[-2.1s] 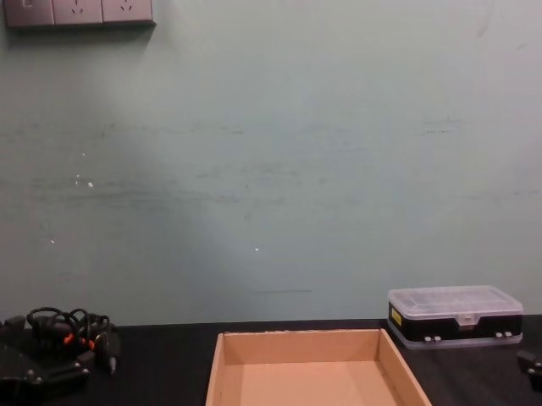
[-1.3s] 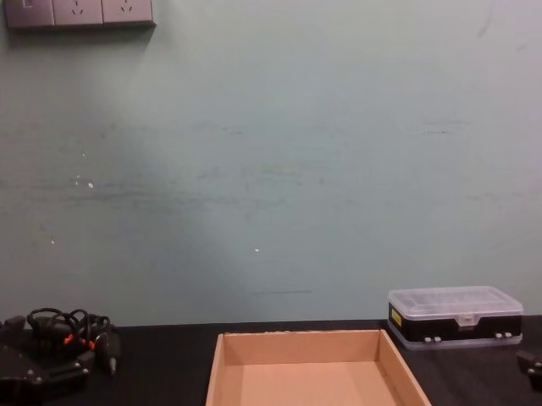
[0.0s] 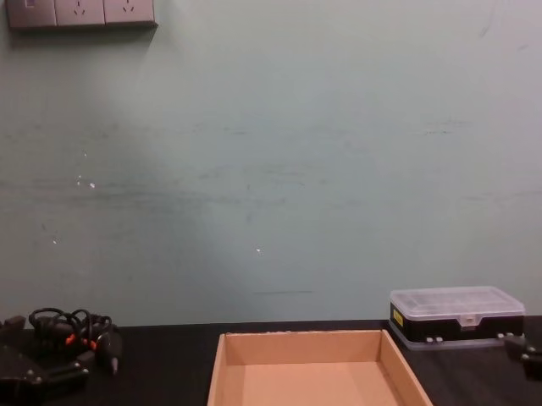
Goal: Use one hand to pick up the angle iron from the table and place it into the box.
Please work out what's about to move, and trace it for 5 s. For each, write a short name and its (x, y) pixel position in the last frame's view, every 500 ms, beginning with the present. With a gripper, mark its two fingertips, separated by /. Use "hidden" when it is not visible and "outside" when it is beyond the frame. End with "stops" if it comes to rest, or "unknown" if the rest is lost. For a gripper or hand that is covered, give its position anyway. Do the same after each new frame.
silver angle iron: hidden hidden hidden hidden hidden hidden hidden hidden (422, 342) (363, 336) (347, 357)
right gripper: (507, 343)/(540, 313) outside outside outside outside outside outside outside (387, 341)/(417, 317) (330, 331)/(358, 314) (314, 353)/(341, 336)

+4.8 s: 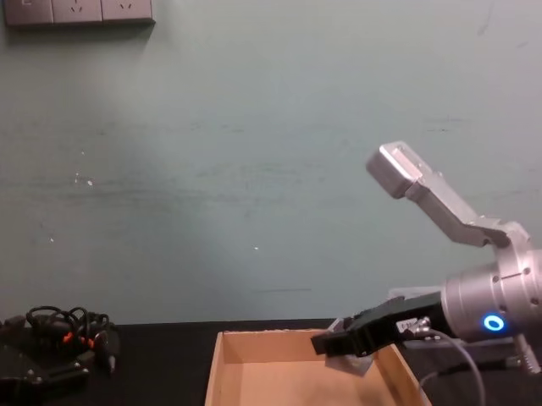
silver angle iron: (348, 348) (346, 370) (346, 392) stops
right gripper: (314, 344)/(342, 327) (313, 365)/(340, 348) (307, 367)/(340, 344) (304, 368)/(345, 341) (308, 371)/(353, 339) outside outside outside outside outside outside

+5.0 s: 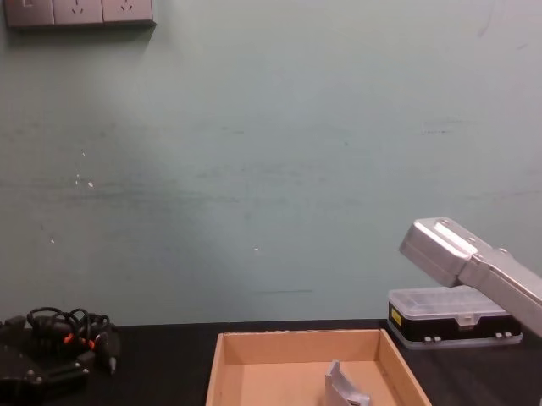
silver angle iron: hidden hidden hidden hidden hidden (289, 361) (275, 375) (257, 396) (240, 401) stops
right gripper: outside outside outside (360, 404)/(385, 404) (303, 374)/(327, 359) (260, 361)/(282, 338) (251, 370)/(273, 347) (246, 370)/(273, 345) (237, 372)/(278, 340) (236, 365)/(279, 334) (260, 372)/(312, 338)

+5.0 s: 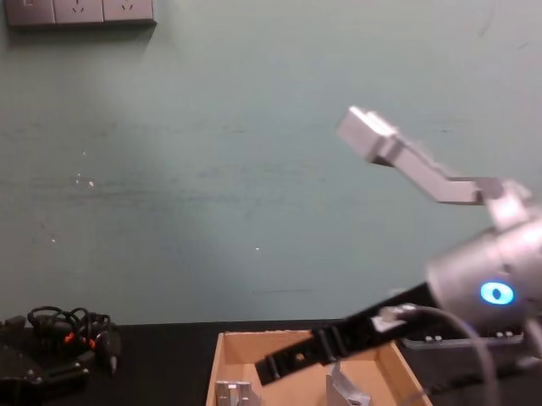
silver angle iron: hidden hidden hidden hidden hidden hidden hidden hidden hidden (343, 399) (323, 381)
right gripper: (260, 372)/(312, 338) (377, 404)/(432, 398) outside outside outside outside outside outside outside (345, 382)/(352, 376) (326, 363)/(333, 357)

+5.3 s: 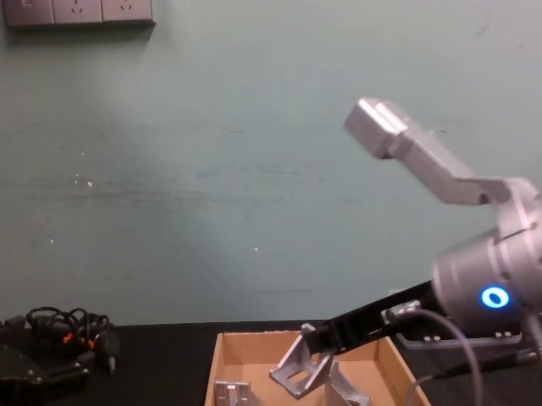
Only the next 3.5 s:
silver angle iron: (303, 363) (296, 384) (317, 398) (321, 401) stops
right gripper: (307, 343)/(313, 338) (299, 365)/(305, 360) (298, 371)/(311, 361) (285, 377)/(322, 356) (291, 364)/(341, 334) (303, 345)/(361, 309) (326, 345)/(391, 308) (352, 350)/(423, 313)

